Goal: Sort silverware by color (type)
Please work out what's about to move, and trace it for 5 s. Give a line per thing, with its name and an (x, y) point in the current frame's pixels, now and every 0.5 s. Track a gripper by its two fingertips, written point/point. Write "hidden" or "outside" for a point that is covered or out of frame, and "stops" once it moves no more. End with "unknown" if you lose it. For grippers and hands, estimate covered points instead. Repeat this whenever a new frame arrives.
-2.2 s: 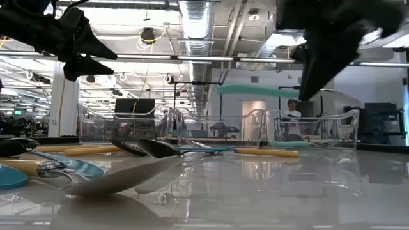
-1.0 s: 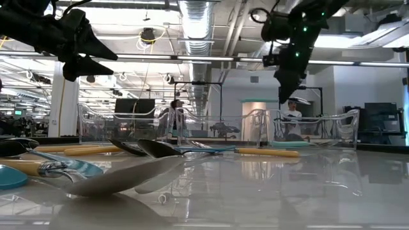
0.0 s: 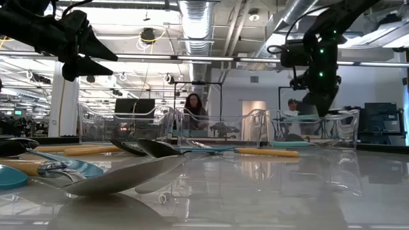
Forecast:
teal-handled knife: (309, 118) (315, 125) (317, 130) (316, 133) (312, 141) stops
robot's right gripper: (323, 118)/(324, 117) (324, 129)/(325, 128) (322, 133)/(323, 132) (320, 134)/(322, 133) (316, 135)/(322, 131) (292, 107)/(299, 104) (246, 65)/(252, 73) (233, 14)/(233, 27) (259, 76)/(261, 84) (258, 91)/(260, 94) (219, 91)/(223, 91)

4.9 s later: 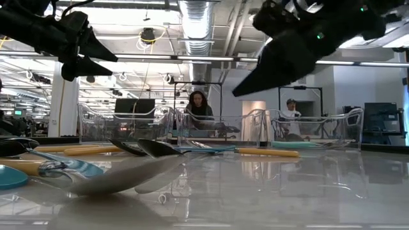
blue-handled spoon: (171, 149) (171, 149) (171, 149) (171, 149) (171, 149) (171, 149) (172, 134) (175, 97) (171, 74) (155, 74) (143, 88)
robot's right gripper: (232, 94)/(234, 94) (185, 117)/(186, 112) (180, 134)/(179, 130) (177, 132)/(176, 128) (177, 154)/(177, 148) (181, 156)/(181, 154) (181, 153)/(181, 153) (179, 99)/(179, 99) (170, 72)/(171, 73) (150, 80)/(152, 81) (138, 96)/(140, 97)

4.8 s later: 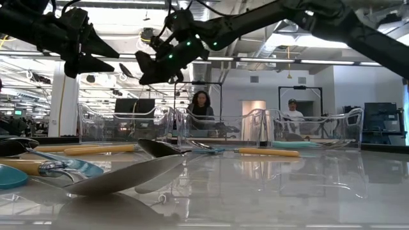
blue-handled spoon: (143, 79) (143, 103) (143, 118) (141, 132) (139, 135) stops
robot's right gripper: (141, 84)/(143, 84) (142, 103)/(144, 104) (143, 118)/(145, 118) (144, 119)/(146, 120) (143, 119)/(147, 120) (142, 118)/(148, 120) (146, 81)/(151, 83) (202, 68)/(198, 71) (203, 55)/(192, 59) (223, 123)/(202, 123) (193, 126)/(174, 124)

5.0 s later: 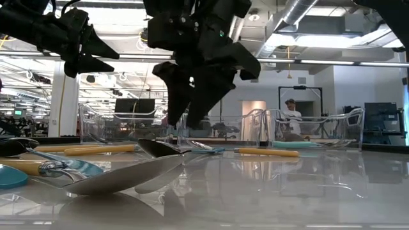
blue-handled spoon: (180, 150) (176, 150) (173, 150) (170, 149) (157, 127) (164, 84) (151, 55) (143, 77) (149, 101) (154, 108) (155, 111)
robot's right gripper: (193, 126)/(174, 124) (203, 157)/(183, 151) (196, 156)/(184, 153) (191, 155)/(189, 154) (178, 132)/(176, 132) (175, 89)/(175, 88) (159, 59)/(160, 59) (142, 81)/(143, 81) (147, 100)/(148, 100) (153, 108)/(154, 109) (152, 108)/(155, 109)

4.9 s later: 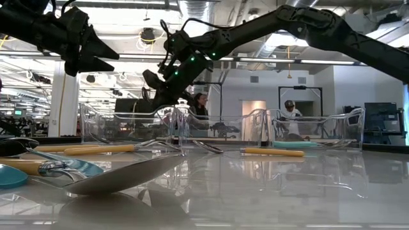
blue-handled spoon: (155, 111) (154, 111) (150, 120) (145, 132) (142, 137) stops
robot's left gripper: (114, 69)/(118, 59) (114, 69)/(118, 59) (114, 69)/(118, 59) (114, 70)/(118, 60) (116, 68)/(118, 56) (115, 50)/(103, 30) (104, 41)/(81, 16) (77, 54)/(25, 30) (73, 88)/(8, 84) (58, 138)/outside (74, 148)/(16, 160)
robot's right gripper: (152, 108)/(155, 109) (151, 106)/(154, 107) (146, 105)/(151, 106) (155, 75)/(162, 79) (206, 40)/(209, 46) (172, 13)/(177, 21) (199, 68)/(204, 70) (227, 71)/(229, 71) (224, 70)/(227, 70) stops

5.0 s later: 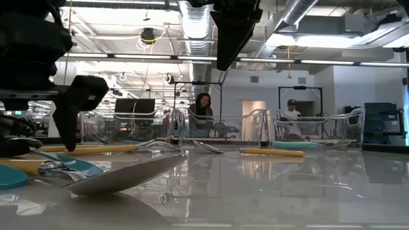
blue-handled spoon: (49, 157) (58, 155) (82, 148) (85, 75) (86, 25) (85, 16) (86, 15) (95, 14) (100, 13) (102, 14) (105, 18)
robot's left gripper: (74, 148)/(16, 160) (64, 152)/(49, 155) (73, 148)/(72, 148) (105, 86)/(105, 86) (105, 9)/(105, 9) (101, 2)/(101, 2) outside outside outside outside (120, 11)/(116, 5)
robot's right gripper: (223, 70)/(226, 70) (220, 69)/(223, 69) (216, 68)/(219, 68) (211, 47)/(214, 48) (188, 45)/(192, 45) outside/(138, 3) outside outside outside outside outside

